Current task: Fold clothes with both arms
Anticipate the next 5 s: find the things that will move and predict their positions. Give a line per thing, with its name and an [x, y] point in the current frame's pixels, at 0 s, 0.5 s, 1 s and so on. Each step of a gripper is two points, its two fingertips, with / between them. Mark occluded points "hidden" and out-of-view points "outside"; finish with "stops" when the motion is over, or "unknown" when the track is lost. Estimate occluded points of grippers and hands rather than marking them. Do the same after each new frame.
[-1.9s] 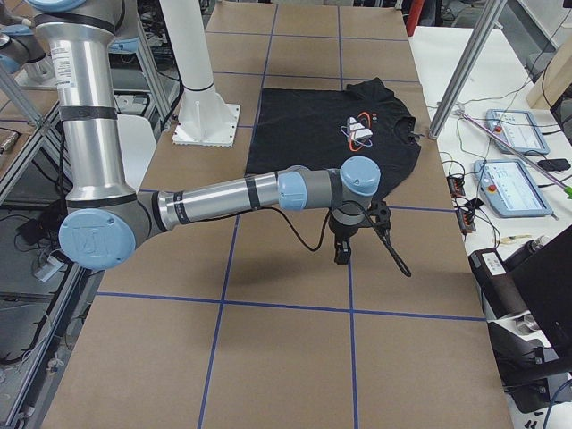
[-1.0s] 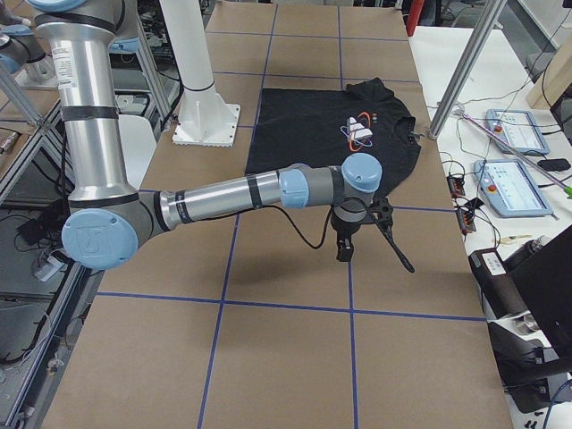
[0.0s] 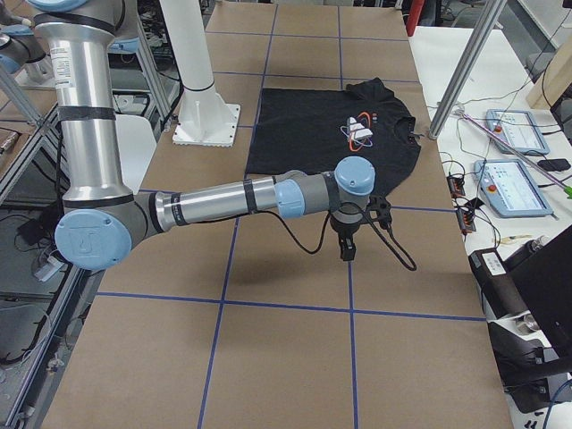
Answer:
robot's right gripper: [338, 228]/[344, 256] [337, 216]/[342, 243] [357, 196]/[356, 219] [376, 176]/[371, 195] [381, 176]/[375, 194] [381, 185]/[375, 203] [380, 192]/[374, 208] [379, 195]/[374, 209] [378, 198]/[374, 207] [376, 201]/[376, 201] [378, 180]/[378, 180]

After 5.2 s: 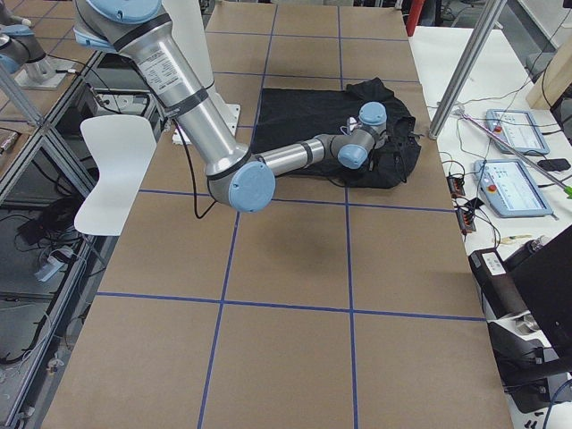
robot's left gripper: outside outside outside outside outside outside outside/[347, 1] [360, 20]/[356, 26] [380, 40]/[376, 46] [381, 60]/[377, 66] [381, 66]/[378, 70]
robot's right gripper: [375, 163]/[374, 163] [371, 141]/[371, 141] [369, 140]/[369, 140] [369, 140]/[369, 141] [370, 140]/[370, 141] [371, 136]/[369, 143] [376, 124]/[372, 141] [379, 138]/[373, 156] [370, 145]/[364, 164] stops

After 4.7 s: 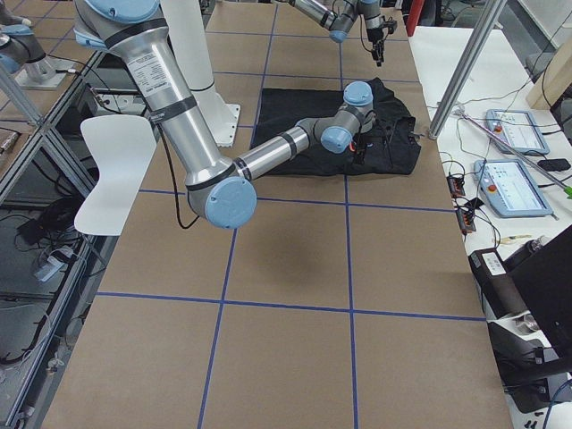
robot's left gripper: [380, 63]/[378, 68] [380, 67]/[378, 71] [376, 73]/[373, 76] [377, 75]/[374, 79] [378, 77]/[375, 80] [377, 79]/[375, 82] [376, 80]/[376, 81] [379, 78]/[379, 78] [375, 74]/[375, 74] [373, 86]/[373, 86] [377, 94]/[377, 94]

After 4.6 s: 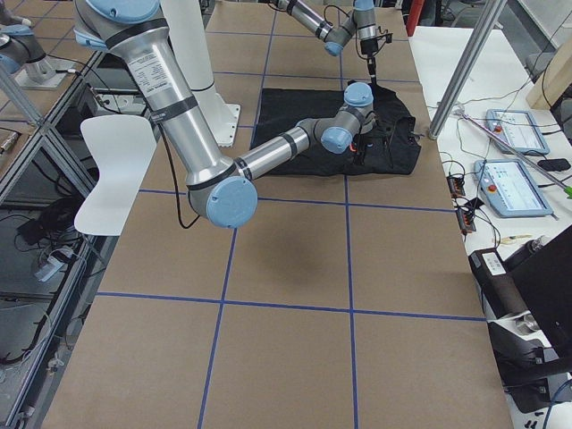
robot's left gripper: [374, 88]/[374, 88] [378, 94]/[378, 94] [383, 96]/[383, 96] [384, 98]/[384, 98] [385, 95]/[385, 97] [379, 83]/[379, 86] [358, 65]/[356, 67] stops
robot's right gripper: [368, 145]/[362, 165] [368, 146]/[362, 166] [368, 147]/[362, 167] [368, 148]/[362, 167] [368, 147]/[362, 167] [370, 143]/[363, 162] [344, 138]/[331, 155] [300, 144]/[283, 156] [275, 150]/[257, 158] [266, 154]/[248, 162] [258, 166]/[242, 173]

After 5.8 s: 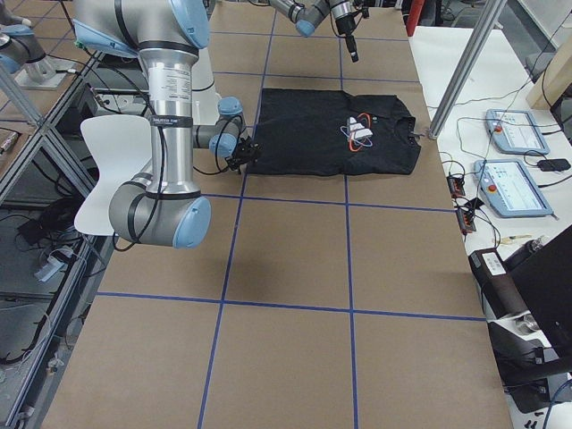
robot's left gripper: [356, 62]/[354, 63] [356, 62]/[354, 63] [355, 61]/[354, 62] [340, 53]/[342, 52] [301, 68]/[307, 67] [272, 80]/[279, 81] [260, 85]/[266, 87] [258, 88]/[264, 90] [258, 89]/[263, 92] [260, 90]/[262, 92] [263, 88]/[263, 88]
robot's right gripper: [254, 166]/[240, 173] [249, 168]/[247, 168] [251, 162]/[250, 162] [254, 155]/[254, 155] [257, 152]/[257, 152] [258, 151]/[258, 151] stops

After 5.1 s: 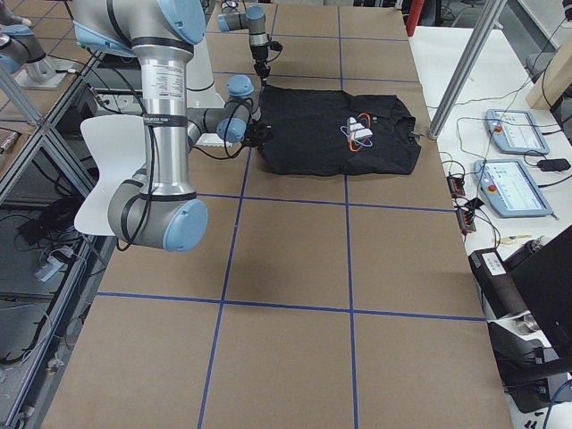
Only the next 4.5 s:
black printed T-shirt: [334, 132] [332, 131] [329, 129] [325, 129] [322, 128] [329, 128] [342, 129] [348, 129] [351, 130] [353, 131]
robot's left gripper: [264, 87]/[264, 87] [262, 79]/[262, 79] [258, 66]/[258, 66] [252, 58]/[252, 58] [254, 58]/[254, 58] [286, 61]/[286, 61] [321, 55]/[321, 55] [335, 49]/[335, 49] [350, 58]/[350, 58] [364, 64]/[364, 64]
robot's right gripper: [261, 149]/[261, 149] [260, 146]/[260, 147] [253, 143]/[252, 143] [243, 136]/[243, 136] [245, 132]/[245, 132] [288, 132]/[288, 132] [328, 128]/[328, 128] [348, 130]/[347, 130] [364, 135]/[363, 135] [375, 145]/[374, 146]

